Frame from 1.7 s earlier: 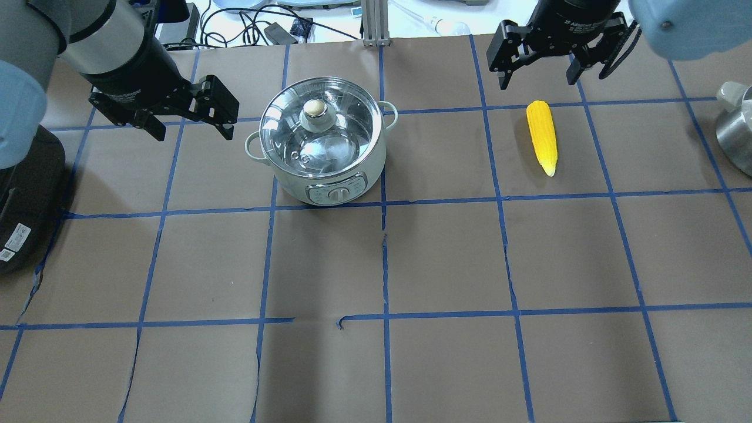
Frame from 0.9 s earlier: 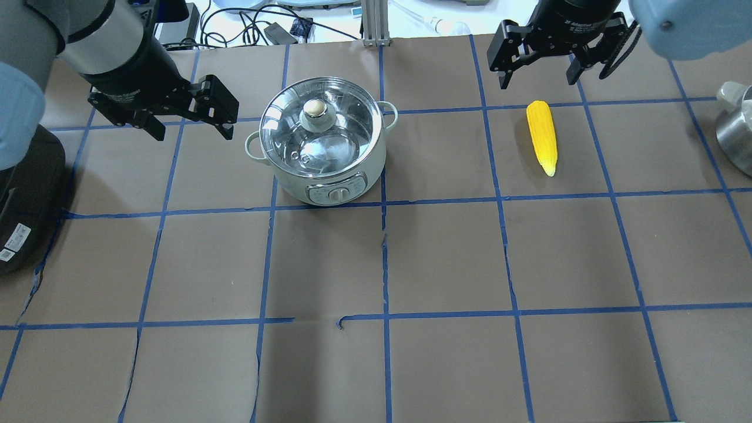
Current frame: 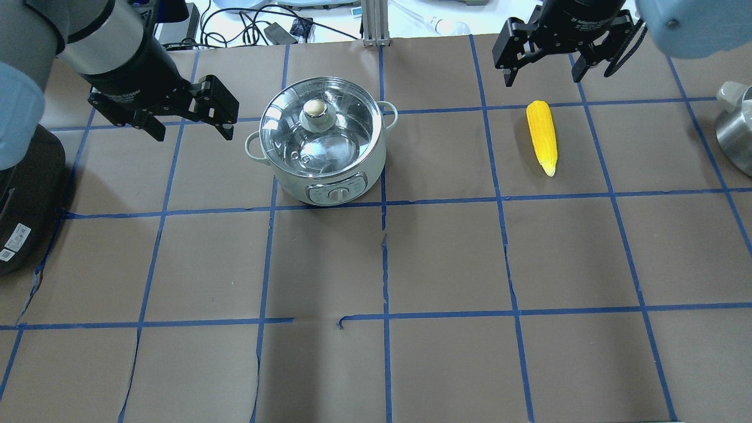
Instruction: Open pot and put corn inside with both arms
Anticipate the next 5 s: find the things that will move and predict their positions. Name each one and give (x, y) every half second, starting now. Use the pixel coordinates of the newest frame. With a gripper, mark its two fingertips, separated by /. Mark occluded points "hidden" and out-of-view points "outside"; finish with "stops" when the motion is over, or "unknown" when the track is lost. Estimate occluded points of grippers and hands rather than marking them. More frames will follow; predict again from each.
robot's left gripper: (167, 136)/(229, 134) (168, 136)/(230, 134) (166, 136)/(228, 134) (166, 135)/(228, 133) (163, 132)/(225, 130) (163, 132)/(225, 130) (162, 134)/(224, 131) (179, 136)/(237, 131) (222, 122)/(270, 116) (264, 106)/(310, 98) (290, 109)/(333, 100)
robot's right gripper: (510, 81)/(572, 77) (509, 79)/(571, 76) (509, 79)/(572, 76) (509, 79)/(572, 76) (509, 79)/(572, 76) (510, 79)/(572, 76) (510, 79)/(572, 76) (510, 79)/(573, 76) (524, 75)/(585, 72) (537, 68)/(591, 66) (549, 86)/(595, 85)

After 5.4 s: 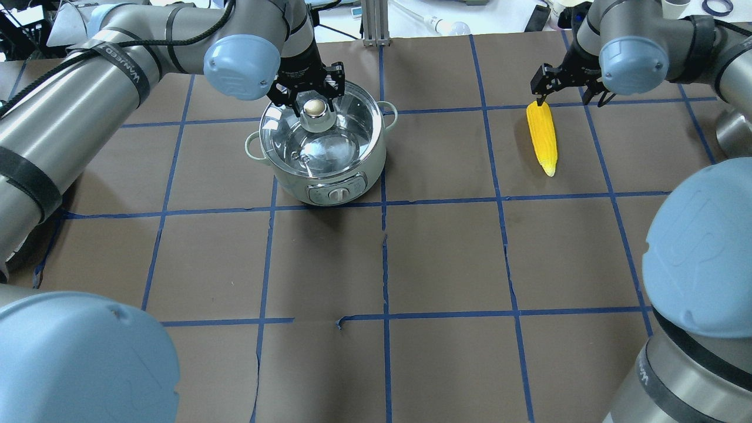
glass pot lid: (321, 127) (319, 121) (269, 133) (211, 147) (153, 162) (158, 176) (163, 190) (167, 202) stops
yellow corn cob: (542, 137) (542, 137) (544, 136) (548, 134) (551, 132) (474, 122) (396, 112) (327, 107) (305, 132) (309, 141) (314, 143)
robot's left gripper: (294, 112)/(333, 105) (303, 107)/(326, 102) (259, 94)/(283, 92) (177, 106)/(201, 107) (138, 144)/(160, 147) (147, 180)/(167, 182) (149, 188)/(169, 190) (138, 183)/(175, 187) (124, 151)/(165, 156) (117, 104)/(168, 110) (135, 102)/(197, 106)
robot's right gripper: (541, 102)/(583, 102) (534, 119)/(573, 118) (529, 127)/(567, 127) (533, 129)/(560, 130) (541, 118)/(556, 117) (490, 84)/(506, 83) (403, 81)/(420, 81) (319, 88)/(336, 89) (303, 113)/(319, 115) (307, 126)/(323, 127) (311, 137)/(327, 137)

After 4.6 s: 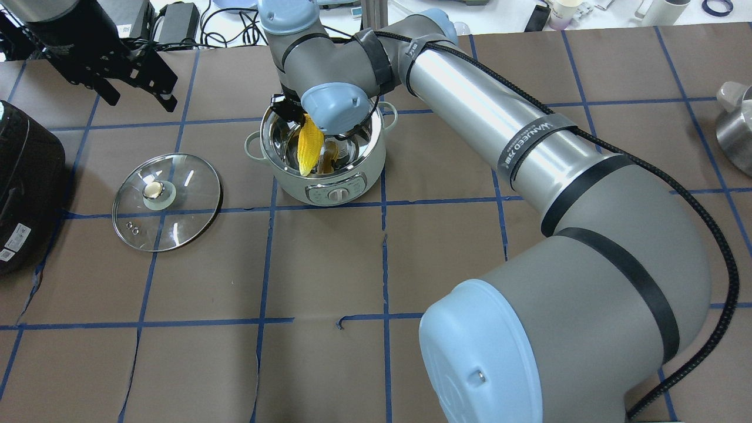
robot's left gripper: (119, 102)/(172, 107) (138, 103)/(201, 107) (157, 112)/(222, 113) stops
robot's right gripper: (308, 128)/(323, 129) (311, 139)/(328, 139) (305, 138)/(334, 137) (308, 119)/(351, 118) (372, 80)/(421, 76) (477, 60)/(535, 51) (507, 88)/(568, 77) (507, 94)/(567, 83) stops

